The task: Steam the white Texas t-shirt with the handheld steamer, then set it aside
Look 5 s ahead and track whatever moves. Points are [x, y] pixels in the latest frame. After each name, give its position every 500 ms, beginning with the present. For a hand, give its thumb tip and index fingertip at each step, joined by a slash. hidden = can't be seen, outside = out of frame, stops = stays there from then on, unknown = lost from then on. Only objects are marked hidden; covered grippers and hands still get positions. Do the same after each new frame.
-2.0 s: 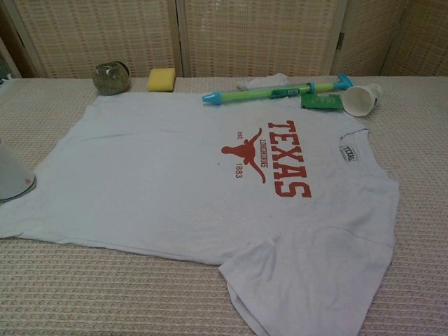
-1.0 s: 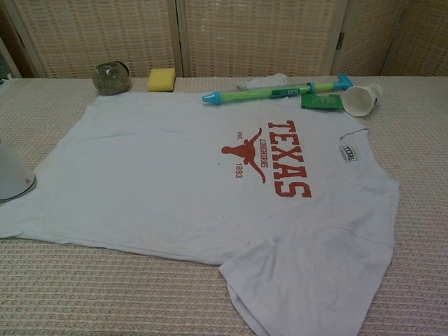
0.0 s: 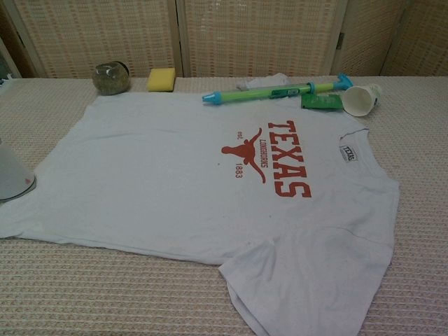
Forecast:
white handheld steamer: [1, 169] [4, 168] [10, 164] [26, 137] [107, 131] [152, 147] [137, 149] [87, 133] [118, 131] [134, 148] [66, 144]
left robot hand: outside outside outside [5, 138]/[15, 102] [88, 135]/[101, 102] [136, 148]/[149, 121] [123, 150]/[133, 125] [75, 139]/[82, 112] [104, 137]/[111, 109] [119, 152]/[127, 127] [53, 150]/[58, 124]
right robot hand: outside outside outside outside [422, 190]/[364, 157] [389, 218]/[330, 200] [378, 234]/[322, 216] [378, 235]/[322, 217] [374, 237]/[318, 218] [374, 235]/[319, 217] [370, 239]/[316, 220]

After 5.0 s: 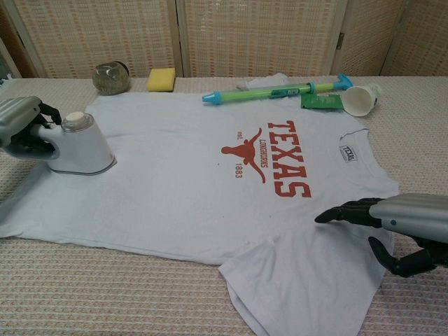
white handheld steamer: [66, 144] [55, 140] [97, 147] [86, 161] [32, 152] [54, 139] [102, 136] [76, 137] [25, 138] [1, 132] [1, 141]
left robot hand: [53, 150]/[58, 124] [40, 146]/[45, 120] [82, 150]/[89, 123] [68, 163]/[79, 136] [15, 157]/[20, 129] [39, 144]/[43, 117] [90, 140]/[97, 114] [63, 143]/[68, 118] [15, 146]/[19, 120] outside outside
right robot hand: [370, 239]/[316, 220] [371, 239]/[317, 220] [376, 238]/[320, 219] [378, 239]/[322, 220] [377, 239]/[321, 220] [381, 236]/[325, 217] stops

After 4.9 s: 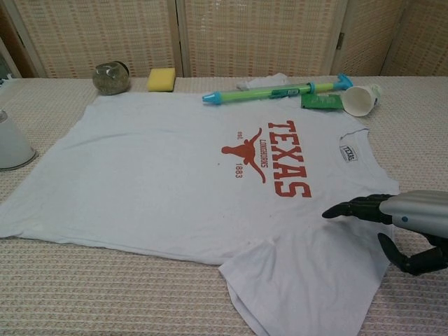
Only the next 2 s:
right robot hand: [380, 235]/[323, 216] [385, 228]/[328, 208] [424, 203]/[379, 158] outside outside

